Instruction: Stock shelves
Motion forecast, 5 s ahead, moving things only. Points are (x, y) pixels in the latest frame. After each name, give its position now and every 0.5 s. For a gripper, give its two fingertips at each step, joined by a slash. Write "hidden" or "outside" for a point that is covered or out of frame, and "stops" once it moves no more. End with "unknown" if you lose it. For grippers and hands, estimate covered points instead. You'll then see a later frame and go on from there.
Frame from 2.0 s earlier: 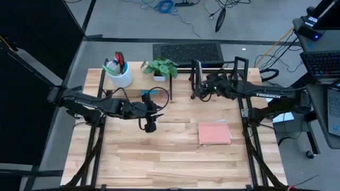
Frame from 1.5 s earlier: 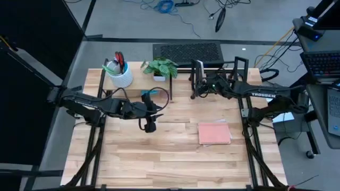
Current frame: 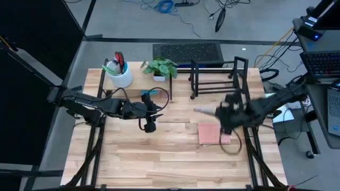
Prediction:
green notebook: (209, 112) (209, 123) (209, 130) stops
left gripper: (163, 108)/(164, 114) (163, 108)/(164, 114) (163, 108)/(164, 114) (163, 108)/(164, 114) (163, 108)/(163, 115) (160, 106)/(160, 113) (153, 93)/(156, 99) (152, 80)/(155, 86) (156, 75)/(159, 83) (158, 73)/(161, 81) (159, 74)/(161, 80)
right gripper: (213, 114)/(214, 111) (213, 127)/(213, 124) (212, 136)/(213, 133) (212, 138)/(213, 135) (210, 141)/(210, 136) (199, 138)/(200, 131) (182, 127)/(184, 118) (173, 122)/(177, 112) (175, 127)/(178, 118) (176, 129)/(179, 120) (176, 129)/(179, 120)

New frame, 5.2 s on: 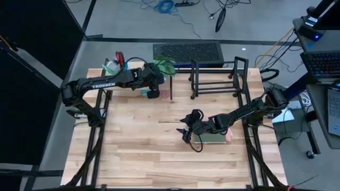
small potted plant: (161, 68) (161, 77) (154, 97) (138, 128) (125, 138) (124, 139) (125, 141) stops
left gripper: (160, 74)/(161, 80) (160, 82)/(161, 88) (152, 100)/(155, 105) (134, 129)/(140, 133) (122, 138)/(129, 143) (121, 139)/(128, 143) (120, 136)/(131, 143) (127, 117)/(133, 123) (129, 98)/(132, 104) (124, 80)/(127, 86) (120, 62)/(122, 68)
right gripper: (176, 129)/(179, 120) (179, 131)/(182, 122) (183, 133)/(186, 124) (188, 135)/(191, 126) (188, 135)/(191, 126) (188, 134)/(191, 125) (187, 133)/(191, 124) (186, 130)/(190, 122) (185, 128)/(189, 120) (185, 126)/(189, 118) (184, 124)/(190, 116)

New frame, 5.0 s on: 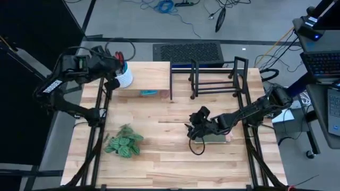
green-handled scissors: hidden (112, 72) (112, 72) (112, 72) (112, 72) (112, 72) (112, 72) (112, 72) (112, 70) (113, 65) hidden
left gripper: (120, 62)/(122, 68) (108, 62)/(111, 68) (110, 61)/(113, 67) (116, 59)/(120, 64) (120, 58)/(125, 63) (119, 59)/(125, 62) (119, 59)/(126, 62) (121, 60)/(124, 62) (121, 60)/(124, 62) (123, 59)/(125, 61) (127, 55)/(129, 58)
right gripper: (184, 124)/(190, 116) (184, 125)/(189, 116) (183, 123)/(188, 115) (182, 121)/(187, 113) (181, 120)/(186, 111) (181, 121)/(186, 112) (181, 121)/(186, 112) (181, 121)/(186, 112) (181, 121)/(186, 112) (181, 121)/(186, 112) (179, 118)/(184, 108)

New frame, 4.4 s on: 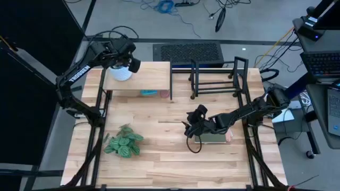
red-handled scissors: hidden hidden hidden (144, 65) (167, 96) (172, 103) (176, 109) (172, 115) (169, 118) stops
left gripper: (122, 60)/(125, 62) (126, 56)/(128, 58) (130, 52)/(131, 55) (142, 64)/(141, 67) (161, 96)/(161, 99) (166, 102)/(165, 105) (156, 92)/(157, 99) (150, 89)/(151, 96) (149, 89)/(150, 96) (139, 81)/(141, 88) (125, 72)/(129, 79)
right gripper: (181, 121)/(186, 112) (180, 118)/(184, 109) (178, 115)/(182, 105) (174, 110)/(178, 99) (170, 111)/(174, 99) (170, 109)/(172, 105) (178, 113)/(178, 111) (174, 117)/(174, 115) (170, 119)/(171, 116) (171, 119)/(172, 114) (173, 118)/(174, 111)

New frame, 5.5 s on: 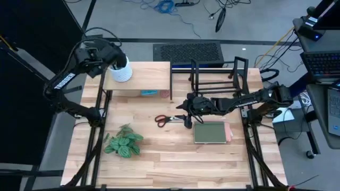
green-handled scissors: hidden hidden hidden hidden hidden hidden hidden hidden (129, 58) (150, 79) (172, 99)
left gripper: (112, 63)/(117, 69) (108, 62)/(116, 69) (108, 62)/(116, 68) (109, 62)/(116, 68) (110, 62)/(116, 68) (112, 63)/(116, 65) (113, 60)/(115, 63) (115, 52)/(116, 55) (125, 55)/(125, 58) (146, 75)/(146, 78) (167, 94)/(167, 97)
right gripper: (174, 116)/(176, 108) (175, 123)/(175, 114) (175, 124)/(175, 115) (175, 124)/(175, 115) (175, 125)/(175, 116) (175, 125)/(175, 116) (175, 124)/(176, 114) (177, 118)/(177, 109) (177, 114)/(178, 105) stops

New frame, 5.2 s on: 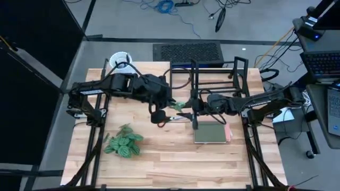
green-handled scissors: (180, 107) (176, 111) (172, 115) (168, 118) (167, 121) stops
left gripper: (176, 102)/(175, 105) (166, 99)/(166, 105) (157, 97)/(156, 106) (155, 96)/(154, 106) (155, 96)/(154, 106) (150, 84)/(150, 94) (136, 72)/(139, 78) (119, 60)/(127, 62) (120, 63)/(126, 65) (119, 64)/(125, 65) (118, 63)/(123, 65)
right gripper: (176, 114)/(180, 107) (175, 115)/(176, 110) (173, 117)/(173, 114) (170, 120)/(170, 116) (171, 122)/(172, 115) (176, 116)/(176, 109) (175, 120)/(175, 112) (173, 127)/(174, 118) stops

